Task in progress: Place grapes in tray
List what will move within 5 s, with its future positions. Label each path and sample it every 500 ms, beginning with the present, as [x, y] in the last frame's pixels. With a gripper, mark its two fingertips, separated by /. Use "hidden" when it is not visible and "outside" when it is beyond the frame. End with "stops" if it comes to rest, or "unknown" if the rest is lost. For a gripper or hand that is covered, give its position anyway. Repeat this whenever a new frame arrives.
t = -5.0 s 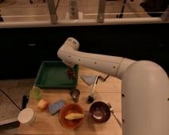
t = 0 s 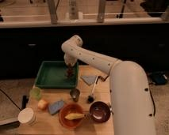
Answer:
robot's right gripper: [70, 66]/[69, 66] [70, 67]/[69, 66] [70, 67]/[69, 67] [70, 68]/[69, 68] [69, 68]/[68, 68] [69, 69]/[68, 68] stops

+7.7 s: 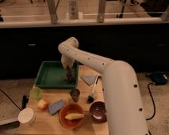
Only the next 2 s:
robot's right gripper: [68, 69]/[67, 69] [68, 69]/[67, 69] [67, 69]/[66, 69] [69, 69]/[64, 70] [74, 67]/[59, 70]

